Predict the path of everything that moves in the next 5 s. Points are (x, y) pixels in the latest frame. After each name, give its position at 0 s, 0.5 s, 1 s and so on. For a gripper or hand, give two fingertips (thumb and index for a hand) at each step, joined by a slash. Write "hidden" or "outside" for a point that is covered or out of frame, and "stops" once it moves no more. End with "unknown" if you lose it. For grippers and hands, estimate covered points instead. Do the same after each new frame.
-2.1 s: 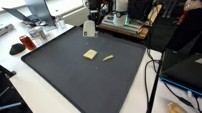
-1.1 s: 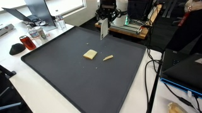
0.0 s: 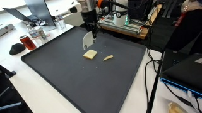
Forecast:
white scraper blade: (89, 40) (84, 40) (83, 40) (84, 40) (88, 43) (90, 44) (91, 45) (91, 46) (90, 50) (89, 51) (89, 52)
gripper: (94, 37)/(94, 37) (87, 37)/(87, 37) (83, 36)/(83, 36) (82, 36)/(83, 36) (83, 40)/(84, 40) (84, 43)/(84, 43) (84, 43)/(85, 43) (85, 45)/(85, 45) (85, 48)/(85, 48) (83, 50)/(83, 50) (83, 50)/(83, 50)

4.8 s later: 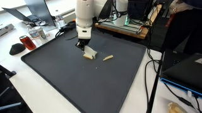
white scraper blade: (89, 52) (89, 52) (89, 53) (89, 53) (91, 54) (92, 54) (93, 54) (93, 55) (89, 53) (87, 53) (91, 54)
human hand: outside outside outside (182, 1)/(180, 2) (185, 1)/(183, 2) (183, 1)/(181, 3) (178, 1)/(176, 4) (173, 2)/(172, 5) (172, 2)/(171, 5) outside outside
gripper: (83, 50)/(83, 50) (83, 50)/(83, 50) (83, 52)/(83, 51) (83, 52)/(83, 51) (84, 52)/(84, 52) (87, 53)/(87, 53) (87, 53)/(87, 53) (86, 53)/(86, 53) (82, 52)/(83, 52) (81, 51)/(81, 51) (84, 52)/(84, 52)

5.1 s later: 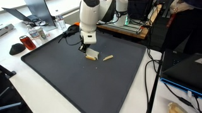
white scraper blade: (92, 54) (95, 55) (95, 55) (92, 54) (88, 53) (85, 52) (81, 51) (78, 50) (76, 48) (74, 48) (74, 47)
square bread slice: (92, 55) (96, 56) (96, 56) (94, 55) (92, 55) (90, 55) (88, 55) stops
human hand: outside outside (182, 1)/(181, 3) (174, 2)/(173, 5) (168, 2)/(168, 5) (165, 2)/(165, 5) (163, 2)/(162, 5) (161, 1)/(160, 4) (160, 1)/(159, 3) outside outside
gripper: (85, 53)/(85, 52) (88, 54)/(88, 53) (88, 54)/(88, 54) (86, 53)/(86, 53) (82, 51)/(82, 51) (79, 50)/(79, 50) (76, 49)/(76, 49) (73, 47)/(73, 47) (71, 46)/(71, 45) stops

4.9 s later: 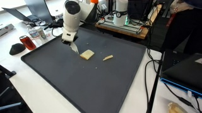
white scraper blade: (74, 47) (76, 46) (83, 46) (90, 45) (96, 44) (98, 45) (98, 48) (97, 51) (95, 52) (90, 47) (94, 40)
gripper: (69, 45)/(70, 44) (71, 44)/(71, 43) (77, 44)/(77, 43) (82, 45)/(82, 44) (89, 44)/(90, 43) (93, 45)/(93, 45) (92, 48)/(93, 47) (94, 52)/(94, 52) (93, 53)/(93, 53) (88, 48)/(89, 48) (91, 42)/(92, 42)

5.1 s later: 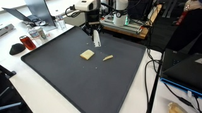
white scraper blade: (97, 39) (100, 41) (104, 43) (107, 45) (105, 47) (96, 45) (87, 43) (79, 45) (76, 47) (76, 44) (76, 41)
gripper: (93, 41)/(94, 40) (100, 38)/(100, 38) (101, 39)/(102, 39) (102, 44)/(103, 44) (101, 46)/(101, 46) (93, 44)/(94, 44) (86, 44)/(87, 44) (80, 47)/(81, 47) (80, 50)/(80, 50) (79, 49)/(80, 48) (81, 45)/(81, 45)

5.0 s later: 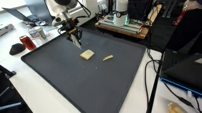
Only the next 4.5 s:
white scraper blade: (76, 41) (78, 37) (83, 36) (87, 35) (92, 34) (94, 36) (92, 42) (89, 49) (88, 51) (87, 51)
human hand: outside outside outside outside outside outside outside outside (186, 1)/(185, 4) (180, 3)/(180, 6)
gripper: (81, 45)/(81, 45) (83, 42)/(83, 41) (86, 38)/(87, 38) (85, 36)/(86, 36) (81, 30)/(82, 30) (87, 33)/(87, 33) (84, 39)/(85, 39) (83, 45)/(83, 45) (82, 46)/(82, 46) (83, 46)/(83, 46)

